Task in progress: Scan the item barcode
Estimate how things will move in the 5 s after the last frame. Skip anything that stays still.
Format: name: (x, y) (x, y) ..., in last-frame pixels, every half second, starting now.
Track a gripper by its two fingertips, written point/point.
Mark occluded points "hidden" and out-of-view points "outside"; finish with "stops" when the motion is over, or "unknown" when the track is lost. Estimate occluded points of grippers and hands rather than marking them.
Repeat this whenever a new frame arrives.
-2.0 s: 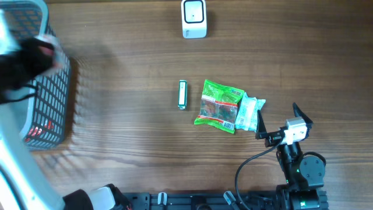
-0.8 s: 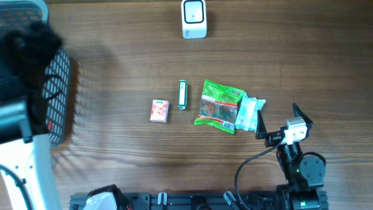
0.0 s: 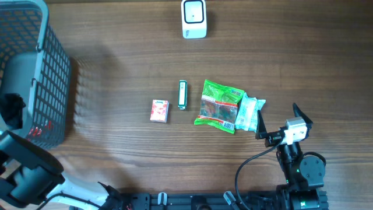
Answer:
small pink tissue pack: (160, 111) (160, 111) (160, 111) (160, 111) (160, 111) (160, 111) (161, 111) (165, 113) (169, 115) stops
red stick sachet: (36, 131) (36, 131) (35, 127) (38, 67) (108, 86) (137, 97) (149, 100) (152, 102) (155, 103) (157, 104) (159, 107)
robot's left gripper: (18, 126)/(18, 113) (34, 139)/(34, 127) (30, 132)/(30, 132) (5, 54)/(5, 54) (126, 90)/(126, 90) (144, 101)/(144, 101) (149, 104)/(149, 104) (160, 107)/(163, 107) (154, 100)/(166, 101) (151, 101)/(151, 101) (163, 104)/(166, 103)

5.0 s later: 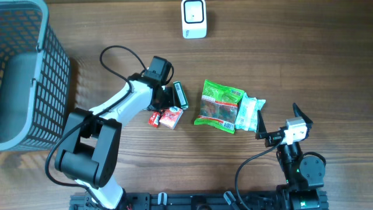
robot's left gripper: (163, 104)/(166, 103) (148, 89)/(157, 87) (116, 91)/(142, 81) stops
robot's right gripper: (259, 111)/(292, 104) (259, 111)/(292, 104) (259, 111)/(292, 104) (263, 111)/(296, 105) (277, 91)/(318, 84) (288, 70)/(291, 70) (286, 75)/(307, 78) (275, 92)/(298, 98) (272, 94)/(294, 100) (257, 99)/(272, 103) (248, 106)/(262, 109)

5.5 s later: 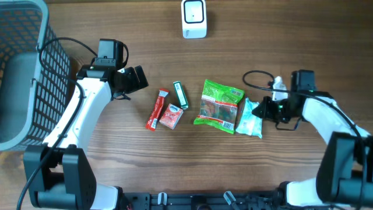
light blue packet: (250, 118) (236, 109) (236, 103) (239, 39) hidden hidden (200, 7) (202, 7) (223, 7) (264, 43) (283, 94)
robot's right gripper: (255, 112)/(257, 112) (243, 99)/(244, 100) (237, 98)/(238, 98) (247, 36)/(249, 36) (196, 3)/(197, 2) outside (194, 2)/(195, 2) outside outside (280, 41)/(282, 41) (285, 86)/(287, 86)

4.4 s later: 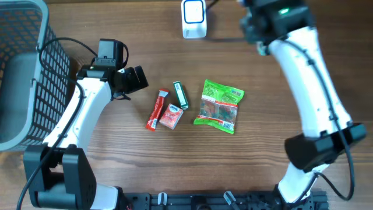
light blue packet: (259, 30) (282, 93) (288, 99) stops
green candy bag: (219, 106) (219, 106) (219, 106) (219, 106) (219, 106) (219, 106) (227, 98) (228, 96) (228, 97) stops
robot's right gripper: (264, 25)/(266, 24) (286, 83)/(287, 83) (280, 89)/(306, 89) (236, 80)/(259, 81) (221, 89)/(242, 89) (219, 91)/(229, 84) (237, 88)/(248, 87) (228, 92)/(251, 85) (221, 99)/(241, 89) (227, 97)/(234, 95) (230, 102)/(242, 98)

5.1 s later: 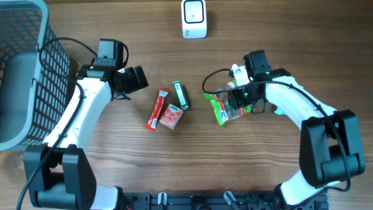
green candy bag: (228, 100) (228, 100) (226, 85) (211, 54) (184, 29) hidden hidden (189, 12) (185, 1) (270, 88) (273, 90)
robot's right gripper: (230, 102)/(242, 98) (235, 99)/(235, 99) (237, 77)/(237, 77) (225, 41)/(225, 41) (190, 8)/(190, 8) outside outside (186, 22)/(186, 22) (209, 10)/(209, 10) (268, 75)/(277, 74) (241, 76)/(269, 72)

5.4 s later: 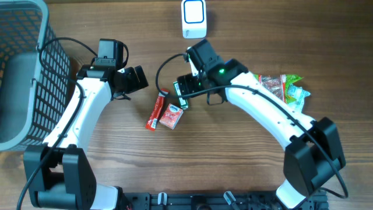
slim green and white pack: (180, 95) hidden hidden hidden hidden hidden (191, 52) (186, 13) (192, 14) (193, 13) (190, 10)
robot's right gripper: (182, 88)/(204, 81) (170, 103)/(181, 98) (175, 99)/(187, 94) (185, 95)/(197, 91) (182, 98)/(193, 94) (186, 97)/(190, 95) (198, 63)/(203, 63) (180, 17)/(184, 18) (190, 15)/(192, 17) (189, 21)/(191, 22) (195, 24)/(198, 26)

